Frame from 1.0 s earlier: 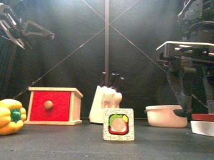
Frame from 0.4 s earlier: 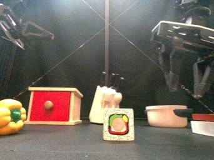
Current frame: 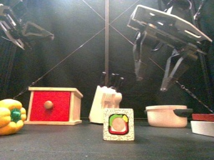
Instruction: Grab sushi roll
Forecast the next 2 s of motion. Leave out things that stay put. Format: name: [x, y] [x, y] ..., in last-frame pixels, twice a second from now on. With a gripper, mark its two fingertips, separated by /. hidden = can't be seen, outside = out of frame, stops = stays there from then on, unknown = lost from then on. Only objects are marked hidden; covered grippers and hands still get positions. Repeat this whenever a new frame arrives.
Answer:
robot's right gripper: [139, 70]/[166, 82] [106, 86]/[135, 99] [102, 94]/[132, 107] [103, 103]/[132, 114] [100, 108]/[130, 119]

